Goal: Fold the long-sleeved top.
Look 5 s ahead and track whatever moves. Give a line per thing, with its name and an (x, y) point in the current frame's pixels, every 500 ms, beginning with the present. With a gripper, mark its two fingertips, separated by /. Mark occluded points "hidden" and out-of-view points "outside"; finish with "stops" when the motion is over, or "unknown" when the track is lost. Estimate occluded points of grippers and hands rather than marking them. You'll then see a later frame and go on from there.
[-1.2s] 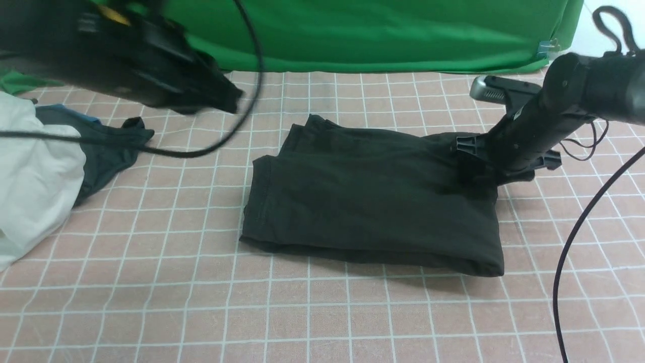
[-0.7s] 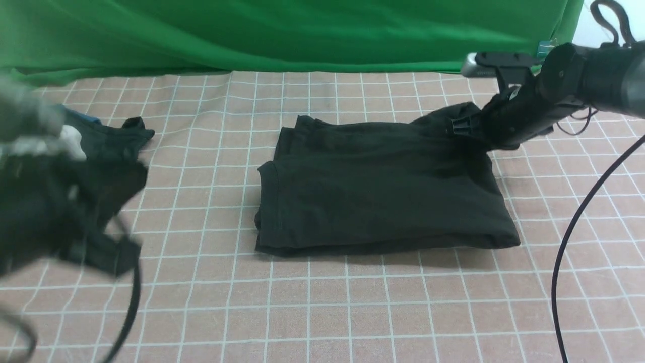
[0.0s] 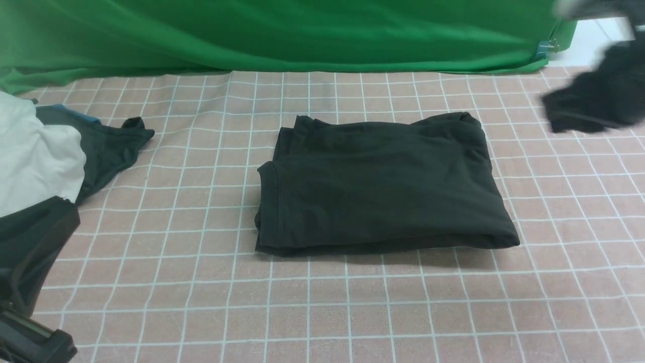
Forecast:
robot's left gripper: (33, 226)/(35, 228) (33, 227)/(36, 228) (33, 227)/(36, 228) (33, 227)/(36, 228) (33, 227)/(36, 228) (33, 227)/(36, 228) (33, 227)/(36, 228) (33, 227)/(36, 228) (14, 211)/(16, 212) outside outside/(1, 330)
robot's right gripper: (581, 174)/(590, 174) outside outside outside outside outside outside outside outside stops

